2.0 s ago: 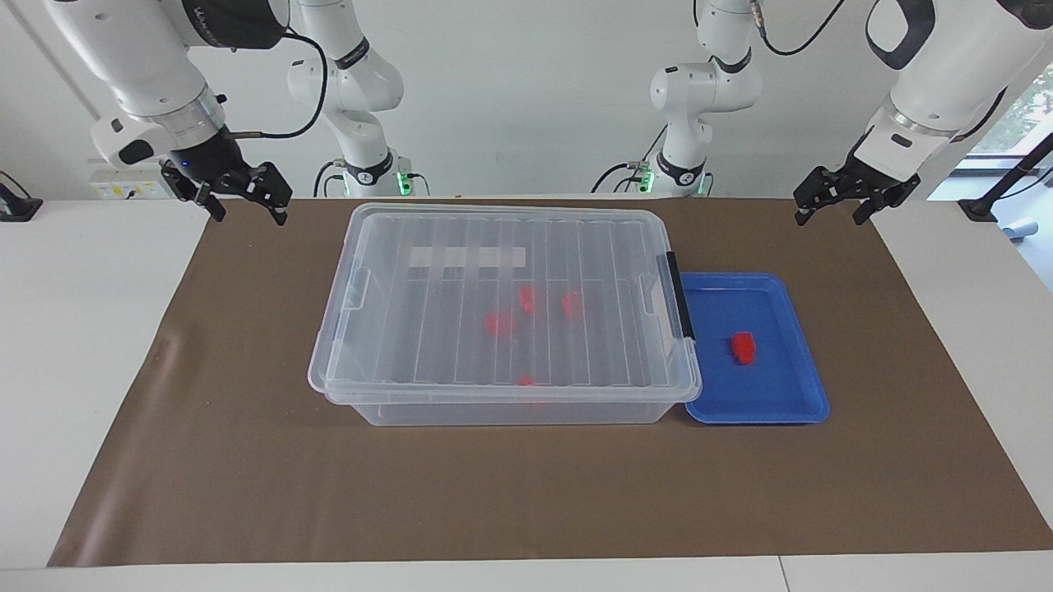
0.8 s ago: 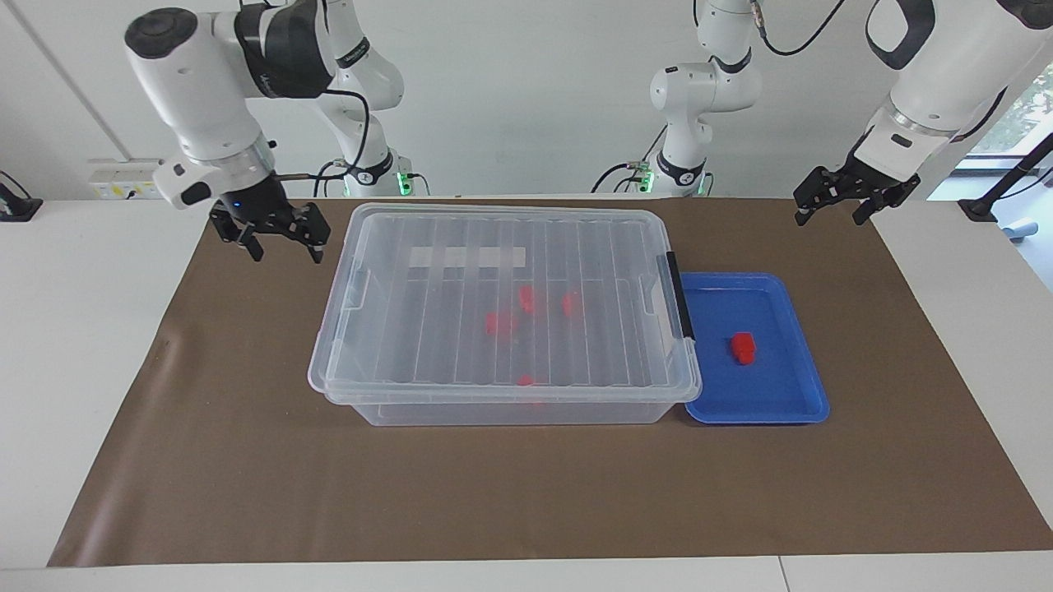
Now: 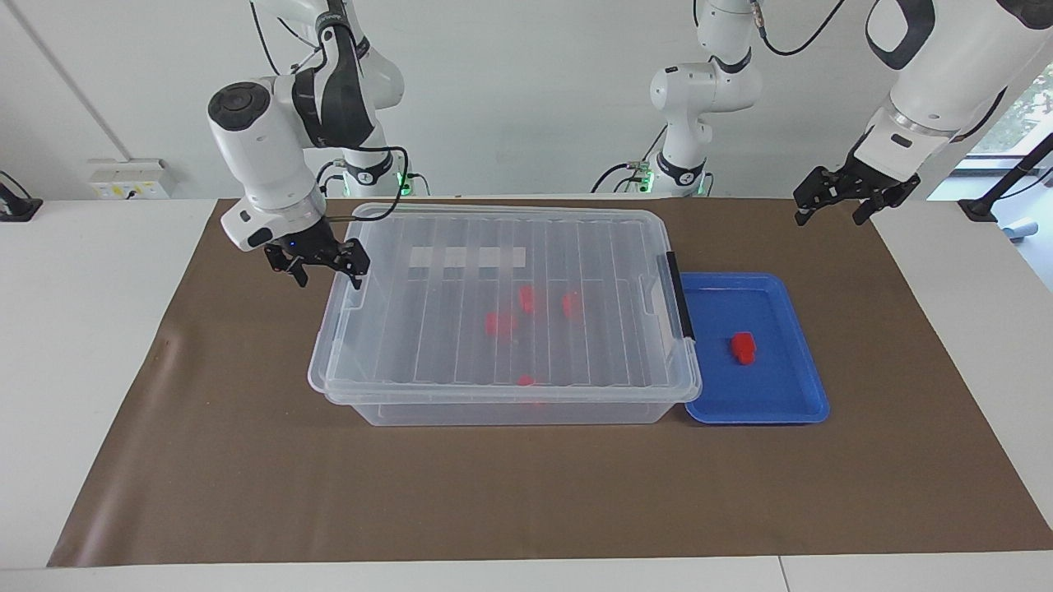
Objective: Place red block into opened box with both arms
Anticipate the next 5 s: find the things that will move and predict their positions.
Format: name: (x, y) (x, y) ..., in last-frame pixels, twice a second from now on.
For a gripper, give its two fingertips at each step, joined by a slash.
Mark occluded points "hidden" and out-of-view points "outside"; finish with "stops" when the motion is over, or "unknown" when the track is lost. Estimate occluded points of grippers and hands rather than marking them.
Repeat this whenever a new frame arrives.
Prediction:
clear plastic lid: (507, 298) (501, 298) (467, 296) (435, 294) (413, 294) (397, 294) (381, 294) stops
red block: (744, 347) (744, 347) (744, 347) (744, 347) (744, 347) (744, 347) (744, 347) (747, 348) (761, 340) (776, 300) (664, 287)
robot's left gripper: (805, 219)/(859, 218) (805, 219)/(859, 218) (802, 220)/(856, 219) (783, 251)/(835, 250) (749, 290)/(798, 290) (724, 324)/(768, 325) (722, 341)/(764, 341) (736, 345)/(752, 345) (752, 332)/(769, 332) (767, 286)/(786, 287) (660, 280)/(679, 283)
robot's right gripper: (306, 284)/(356, 286) (291, 287)/(340, 289) (263, 290)/(313, 290) (233, 291)/(284, 287) (213, 289)/(264, 285) (190, 289)/(242, 284) (180, 287)/(233, 282) (176, 288)/(230, 282) (186, 251)/(246, 245) (204, 219)/(263, 216) (205, 219)/(264, 216)

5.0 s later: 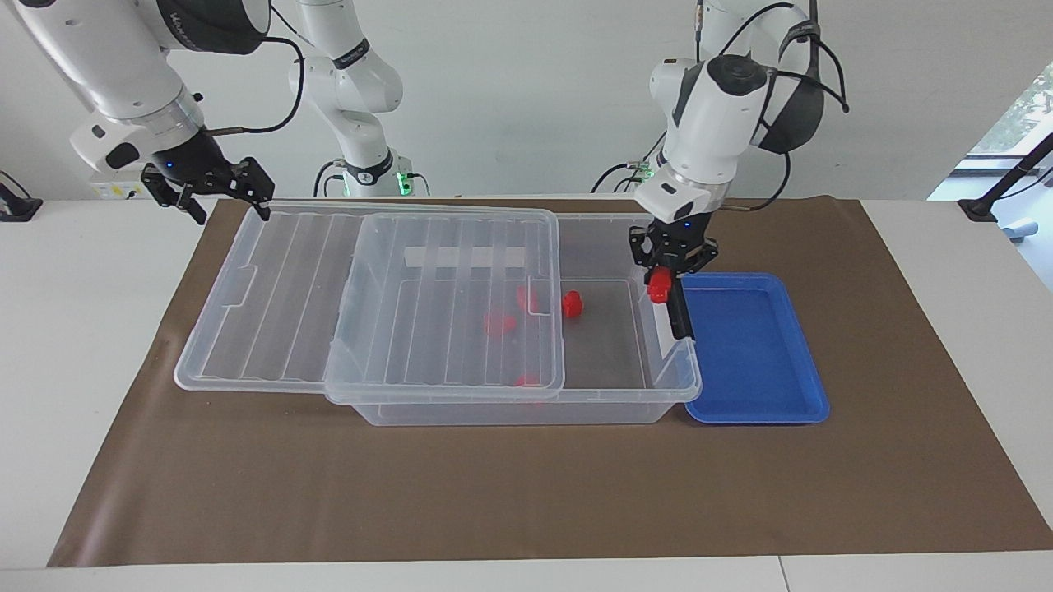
clear plastic lid: (378, 294) (378, 294) (378, 294) (378, 294) (378, 294) (378, 294) (378, 294) (378, 294) (378, 294) (390, 294) (421, 295)
red block: (658, 286) (616, 330) (599, 348) stops
robot's left gripper: (654, 281)/(673, 284) (607, 325)/(624, 327) (589, 345)/(605, 347) (589, 350)/(615, 352) (588, 323)/(635, 327) (606, 284)/(655, 287) (694, 285)/(744, 280) (760, 274)/(813, 269) (805, 238)/(862, 235) (803, 228)/(859, 226) (805, 229)/(861, 226)
robot's right gripper: (205, 219)/(264, 216) (204, 219)/(264, 216) (208, 227)/(268, 224) (213, 232)/(273, 229) (214, 230)/(274, 227) (206, 223)/(267, 220) (162, 240)/(207, 237) (181, 272)/(182, 272) (198, 297)/(199, 297) (219, 301)/(219, 301) (262, 306)/(263, 306)

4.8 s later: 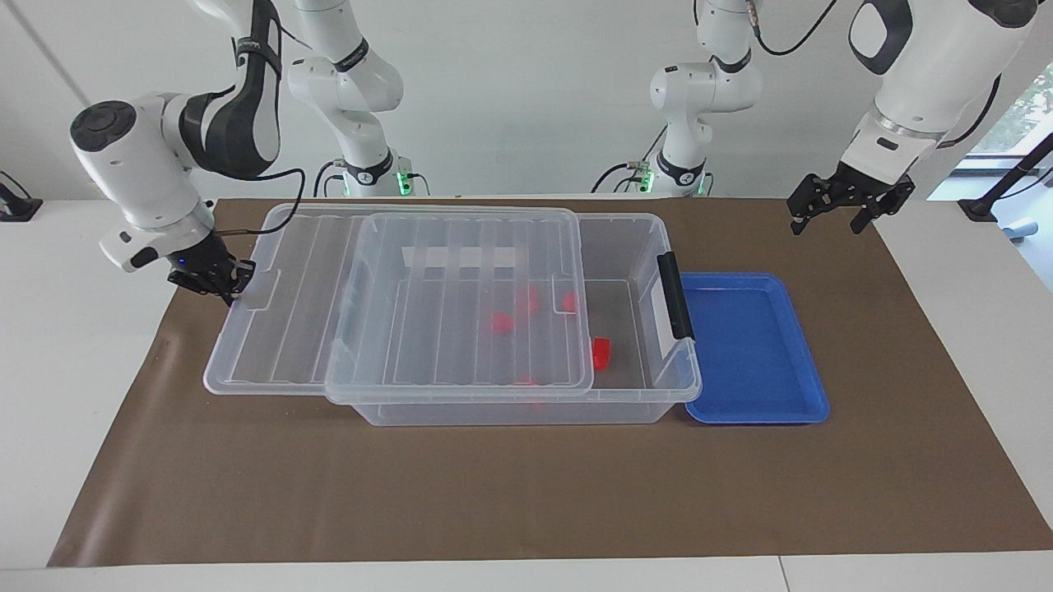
clear plastic lid: (406, 294) (446, 296) (466, 296) (480, 296) (494, 297) (502, 298) stops
robot's right gripper: (242, 304)/(243, 304) (276, 306)/(277, 306) (300, 305)/(300, 305) (309, 304)/(309, 304) (322, 303)/(322, 303) (324, 302)/(325, 302) (309, 291)/(327, 292) (260, 257)/(314, 262) (214, 222)/(272, 227) stops

